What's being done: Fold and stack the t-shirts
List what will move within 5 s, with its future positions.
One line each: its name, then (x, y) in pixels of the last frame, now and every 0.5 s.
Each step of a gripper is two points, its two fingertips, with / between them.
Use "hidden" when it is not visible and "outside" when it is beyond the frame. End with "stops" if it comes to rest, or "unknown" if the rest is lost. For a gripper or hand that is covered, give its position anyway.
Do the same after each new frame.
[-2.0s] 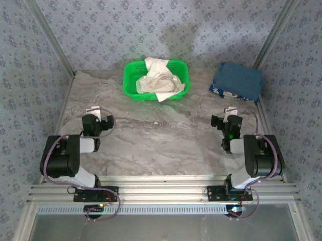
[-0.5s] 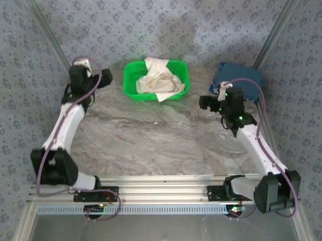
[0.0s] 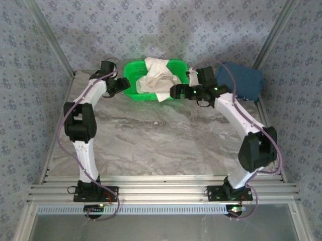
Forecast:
green plastic basket: (156, 80) (156, 80) (163, 97) (157, 100) (141, 99) (110, 93) (84, 89) (78, 92) stops
cream t-shirt with robot print: (159, 81) (159, 80) (166, 98) (161, 99) (168, 98) (193, 97) (209, 99) (187, 114) (178, 119) stops
robot's left gripper: (118, 90)/(128, 85) (126, 89)/(126, 89) (132, 108)/(132, 108) (131, 118)/(131, 117) (113, 111)/(113, 111) (90, 107)/(90, 107) (76, 114)/(76, 114) (77, 120)/(77, 109) (90, 99)/(95, 81) (152, 108)/(165, 101) (175, 125)/(185, 116)
robot's right gripper: (176, 86)/(193, 86) (163, 81)/(180, 82) (161, 88)/(178, 86) (171, 92)/(171, 92) (160, 38)/(161, 39) outside (206, 23)/(206, 24) (168, 63)/(168, 63) (147, 88)/(157, 91) (199, 106)/(210, 112) (201, 113)/(211, 120)

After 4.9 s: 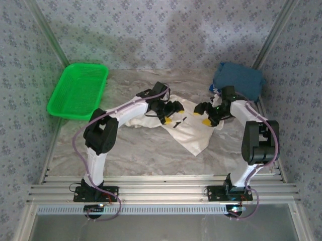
cream t-shirt with robot print: (178, 119) (178, 119) (178, 119) (178, 119) (177, 119) (177, 119) (176, 119) (175, 118) (173, 112) (165, 104) (170, 117)
robot's left gripper: (173, 120)/(183, 112) (181, 129)/(188, 119) (183, 122)/(188, 114) (185, 116)/(185, 116) (178, 115)/(178, 115) (176, 116)/(176, 116) (168, 90)/(168, 90) (160, 87)/(160, 87) (143, 79)/(143, 79) (116, 56)/(116, 56) (112, 118)/(112, 118)
robot's right gripper: (198, 112)/(208, 119) (202, 112)/(211, 118) (205, 114)/(214, 121) (215, 113)/(224, 121) (225, 115)/(233, 124) (227, 116)/(235, 125) (224, 116)/(231, 123) (224, 124)/(232, 127) (228, 113)/(229, 114) (228, 67)/(229, 67) (209, 131)/(211, 130)

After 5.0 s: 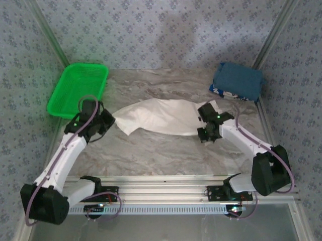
cream t-shirt with robot print: (170, 117) (170, 124) (170, 124) (167, 124) (165, 125) (166, 124) (165, 125) (165, 126) (165, 126) (166, 126) (159, 120)
robot's left gripper: (112, 119)/(112, 119) (109, 132)/(109, 132) (109, 131)/(109, 131) (100, 127)/(100, 127) (99, 127)/(99, 127) (94, 127)/(94, 127) (105, 128)/(105, 128) (108, 131)/(108, 131) (108, 131)/(108, 131) (108, 130)/(108, 130) (103, 111)/(103, 111)
robot's right gripper: (209, 131)/(211, 131) (213, 138)/(222, 141) (207, 149)/(216, 151) (208, 137)/(218, 138) (210, 131)/(214, 132) (222, 120)/(222, 120) (217, 116)/(226, 118) (212, 147)/(220, 152) (213, 142)/(219, 147) (218, 146)/(219, 146) (226, 123)/(226, 123)

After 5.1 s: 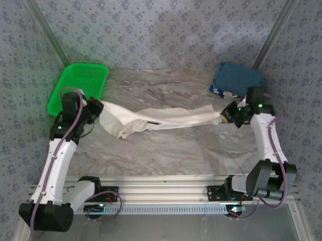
cream t-shirt with robot print: (157, 118) (167, 90) (168, 77) (174, 71) (189, 77) (204, 84) (208, 85) (209, 88) (208, 90) (205, 93) (203, 93)
robot's left gripper: (100, 103)/(100, 103) (85, 41)/(85, 41) (81, 3)/(81, 3) (94, 0)/(94, 0) outside (95, 28)/(95, 28) (165, 90)/(171, 87) (197, 87)/(200, 84) (197, 101)/(199, 100) (170, 111)/(172, 110) (158, 115)/(166, 113)
robot's right gripper: (229, 112)/(229, 112) (259, 49)/(259, 50) (264, 23)/(264, 23) (253, 11)/(253, 11) outside (240, 70)/(240, 70) (236, 100)/(236, 101) (224, 119)/(224, 119) (221, 122)/(222, 122) (220, 118)/(220, 119) (219, 119)/(219, 119)

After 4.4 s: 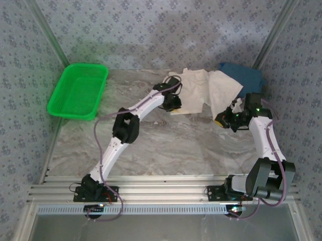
cream t-shirt with robot print: (206, 92) (203, 93) (200, 94) (199, 94) (200, 94) (194, 95) (190, 91) (195, 83) (200, 91) (203, 95) (202, 96)
robot's left gripper: (176, 108)/(178, 108) (160, 114)/(167, 112) (150, 117)/(157, 115) (153, 116)/(157, 115) (162, 115)/(162, 115) (153, 113)/(153, 113) (128, 90)/(128, 90) (94, 17)/(94, 17) (149, 81)/(151, 79) (179, 108)/(185, 104) (186, 107)/(192, 103)
robot's right gripper: (221, 118)/(221, 119) (219, 119)/(219, 119) (218, 119)/(219, 119) (218, 119)/(218, 119) (225, 117)/(225, 117) (226, 115)/(226, 115) (234, 86)/(234, 86) (248, 30)/(249, 31) (242, 60)/(243, 61) (241, 82)/(241, 82) (238, 83)/(238, 84)

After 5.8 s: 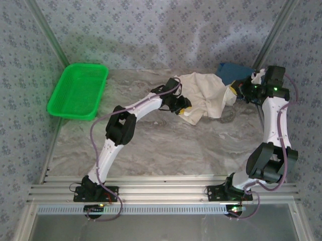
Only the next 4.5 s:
cream t-shirt with robot print: (202, 96) (202, 96) (199, 93) (185, 79) (167, 60) (163, 57) (163, 93) (161, 119) (159, 130) (160, 129)
robot's left gripper: (187, 110)/(191, 107) (190, 112)/(193, 111) (188, 111)/(188, 111) (135, 34)/(135, 34) (100, 20)/(100, 20) (84, 6)/(84, 6) (90, 56)/(90, 56) (92, 147)/(92, 147) (96, 157)/(96, 157) (100, 130)/(100, 130)
robot's right gripper: (238, 84)/(238, 84) (238, 85)/(238, 85) (237, 84)/(238, 84) (235, 34)/(235, 35) (238, 9)/(238, 9) (248, 0)/(248, 0) (237, 64)/(237, 64) (226, 134)/(226, 134) (226, 151)/(227, 151) (228, 149)/(228, 150)

